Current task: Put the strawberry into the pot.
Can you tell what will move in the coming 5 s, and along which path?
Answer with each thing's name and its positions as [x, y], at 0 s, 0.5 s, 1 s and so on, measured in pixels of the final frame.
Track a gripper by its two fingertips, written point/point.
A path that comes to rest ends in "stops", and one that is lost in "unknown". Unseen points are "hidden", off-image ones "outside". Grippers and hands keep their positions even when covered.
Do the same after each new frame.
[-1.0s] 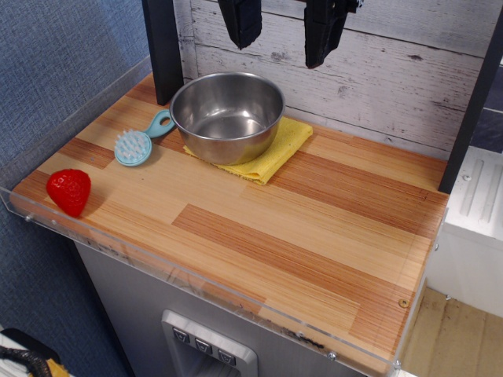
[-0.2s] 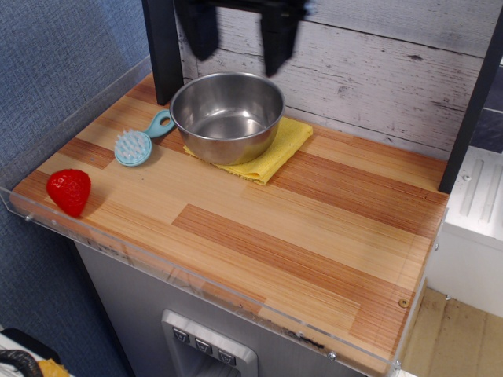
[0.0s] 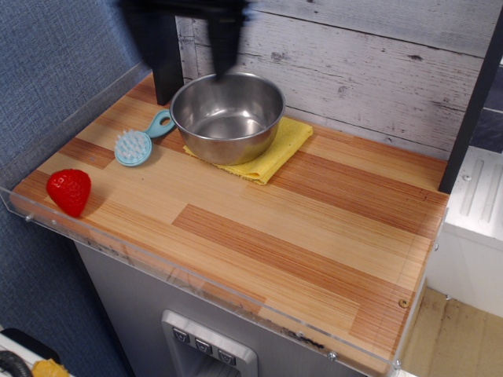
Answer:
red toy strawberry: [69, 191] [69, 191] [69, 191] [69, 191] [69, 191] [69, 191] [69, 191] [69, 191] [69, 191] [80, 190] [86, 189]
black robot gripper: [155, 69]/[221, 79] [70, 108]/[139, 116] [22, 138]/[93, 142] [11, 159]/[64, 157] [0, 179]/[36, 173] [6, 178]/[60, 172] [16, 157]/[76, 150] [38, 168]/[96, 164] [41, 190]/[100, 188] [49, 204]/[106, 202] [60, 211]/[109, 210]

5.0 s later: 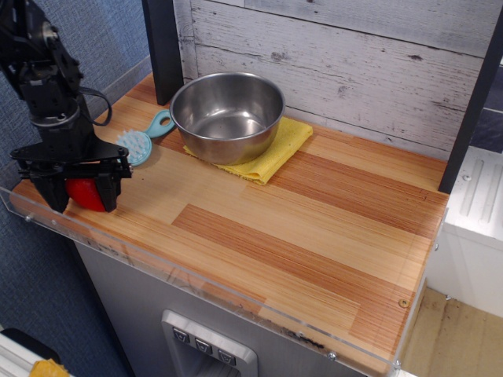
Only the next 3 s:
red toy strawberry: [86, 189] [102, 140] [158, 59] [205, 78] [240, 110] [203, 124] [204, 121]
black robot gripper: [60, 211]/[109, 210] [75, 162]/[127, 160] [132, 79]/[181, 77] [178, 88]/[225, 90] [208, 106]/[258, 112] [201, 87]/[254, 92] [222, 30]/[277, 35]

